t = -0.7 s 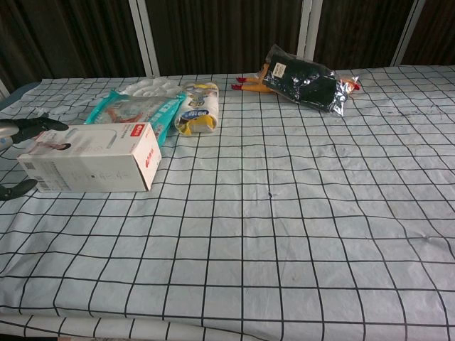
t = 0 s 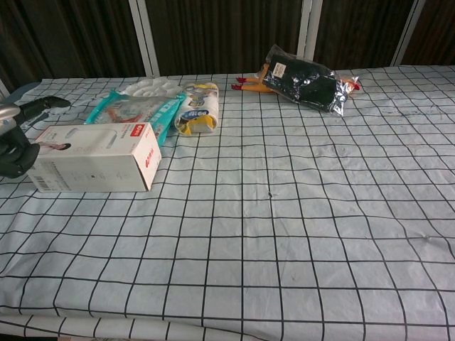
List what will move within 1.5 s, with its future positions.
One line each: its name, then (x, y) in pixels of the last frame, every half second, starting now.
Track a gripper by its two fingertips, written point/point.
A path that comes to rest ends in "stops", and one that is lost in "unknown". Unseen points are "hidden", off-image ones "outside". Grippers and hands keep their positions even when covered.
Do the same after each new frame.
gripper: (70, 104)/(38, 146) (70, 133)/(35, 166) (65, 109)/(30, 156) outside

